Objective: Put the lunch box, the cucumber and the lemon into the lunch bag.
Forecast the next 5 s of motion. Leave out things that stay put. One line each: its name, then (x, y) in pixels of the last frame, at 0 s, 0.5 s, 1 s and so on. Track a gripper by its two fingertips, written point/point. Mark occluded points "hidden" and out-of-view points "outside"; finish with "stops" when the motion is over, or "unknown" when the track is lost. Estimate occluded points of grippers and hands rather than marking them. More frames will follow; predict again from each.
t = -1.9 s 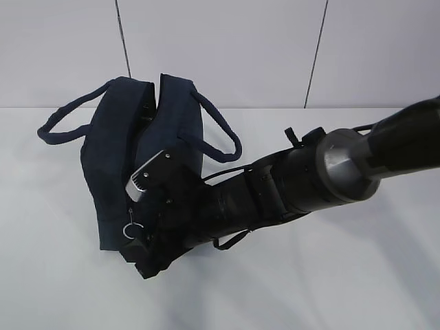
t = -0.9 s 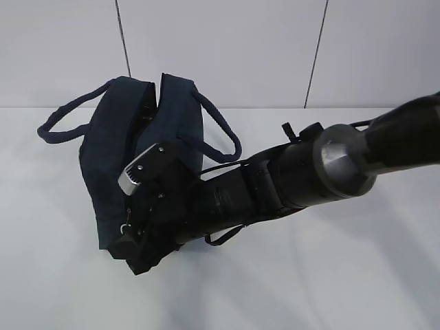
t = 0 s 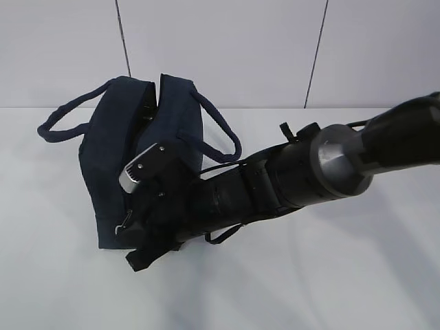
robot's left gripper: outside outside outside outside outside outside (13, 184)/(34, 187) (47, 189)/(68, 191) (74, 176)/(98, 181) (100, 176)/(103, 177) (103, 178)/(103, 178)
robot's right gripper: (122, 238)/(123, 238) (122, 239)/(122, 239) (117, 222)/(117, 222) (118, 200)/(118, 200) (120, 180)/(121, 180) (111, 148)/(111, 148) (119, 140)/(119, 140) (121, 139)/(121, 139) (122, 139)/(122, 139) (123, 138)/(123, 138) (130, 120)/(130, 120)

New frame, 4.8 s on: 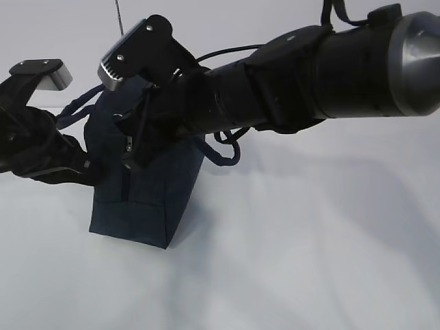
navy blue lunch bag: (144, 158) (147, 159) (147, 161) (147, 163) (149, 165) (157, 169) (165, 172) (166, 171) (166, 171) (165, 173) (163, 175)
robot's left gripper: (102, 177)/(102, 177) (117, 184)/(117, 184) (114, 203)/(114, 203) (114, 209)/(114, 209) (114, 211)/(114, 211) (118, 219)/(118, 219) (129, 227)/(129, 227) stops
robot's right gripper: (126, 123)/(126, 123) (139, 114)/(139, 114) (130, 80)/(130, 80) (133, 71)/(133, 71) (148, 56)/(148, 56) (163, 68)/(163, 68) (166, 58)/(166, 58) (171, 58)/(171, 58) (170, 59)/(170, 59) (170, 58)/(171, 58) (173, 58)/(178, 55)

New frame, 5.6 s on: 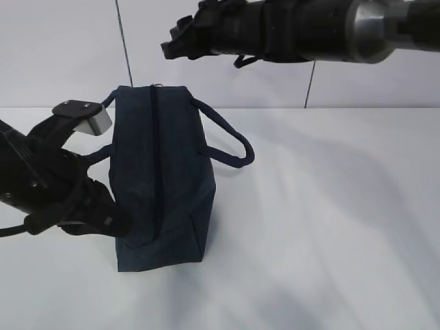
navy blue lunch bag: (162, 177) (160, 176) (159, 176) (159, 176) (159, 176) (159, 176) (159, 176) (159, 176) (159, 176) (153, 177) (145, 181)
robot's left gripper: (129, 228)/(131, 229) (121, 242)/(134, 248) (103, 245)/(119, 248) (73, 250)/(91, 254) (47, 250)/(65, 256) (52, 220)/(71, 225) (79, 141)/(101, 141) (118, 103)/(150, 98) (104, 115)/(135, 106) (134, 135)/(138, 134) (136, 137)/(136, 137)
robot's right gripper: (178, 33)/(193, 27) (189, 5)/(206, 1) (210, 0)/outside (226, 20)/(244, 25) (206, 91)/(222, 95) (254, 174)/(269, 168) (350, 208)/(367, 198) (385, 195)/(413, 179) (388, 194)/(417, 177) (390, 193)/(418, 175) (395, 189)/(424, 171)

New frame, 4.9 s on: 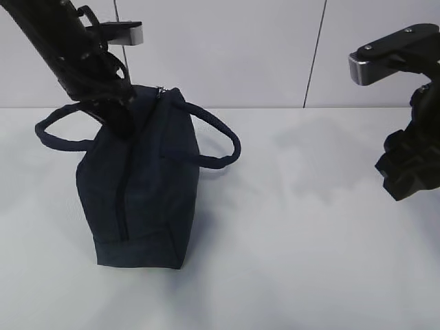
navy blue lunch bag: (141, 179) (156, 188) (159, 190) (162, 190) (164, 190) (164, 190) (164, 190) (165, 191) (169, 189) (174, 185) (172, 194)
robot's left gripper: (131, 136)/(131, 136) (162, 149)/(162, 149) (163, 147)/(163, 147) (164, 132)/(168, 150) (165, 66)/(180, 80) (189, 90)/(210, 104) (195, 124)/(217, 140) (187, 149)/(208, 166) (197, 164)/(198, 165) (188, 157)/(189, 158) (155, 184)/(155, 185)
robot's right gripper: (395, 190)/(423, 172) (401, 186)/(429, 167) (401, 186)/(429, 167) (401, 186)/(429, 167) (401, 186)/(429, 167) (411, 179)/(439, 159) (416, 176)/outside (416, 176)/outside (419, 174)/outside stops

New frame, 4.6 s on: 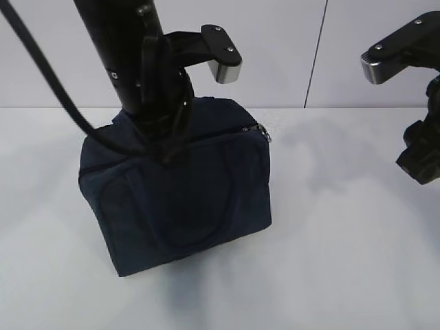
navy blue lunch bag: (176, 184) (171, 198) (166, 212) (162, 223) stops
robot's left gripper: (179, 163)/(179, 164) (155, 185)/(154, 186) (161, 175)/(162, 199) (151, 129)/(164, 157) (137, 131)/(161, 146) (138, 133)/(163, 147) (129, 128)/(153, 139) (129, 130)/(153, 140) (132, 136)/(155, 145) stops
robot's right gripper: (419, 174)/outside (419, 174)/outside (419, 173)/outside (408, 167)/(439, 150) (345, 152)/(372, 147) (329, 124)/(351, 136) (313, 140)/(331, 149) (307, 145)/(324, 150) (285, 177)/(300, 184) (273, 182)/(287, 190) (266, 206)/(280, 208)

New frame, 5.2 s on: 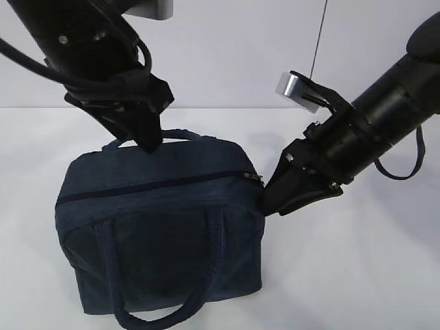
robot's right gripper: (262, 209)/(276, 210) (263, 193)/(278, 191) (259, 189)/(274, 187) (264, 185)/(279, 183) (267, 164)/(282, 167) (264, 168)/(277, 177) (269, 187)/(281, 194) (261, 187)/(272, 195) (259, 191)/(270, 200) (254, 189)/(264, 197) (257, 195)/(267, 202)

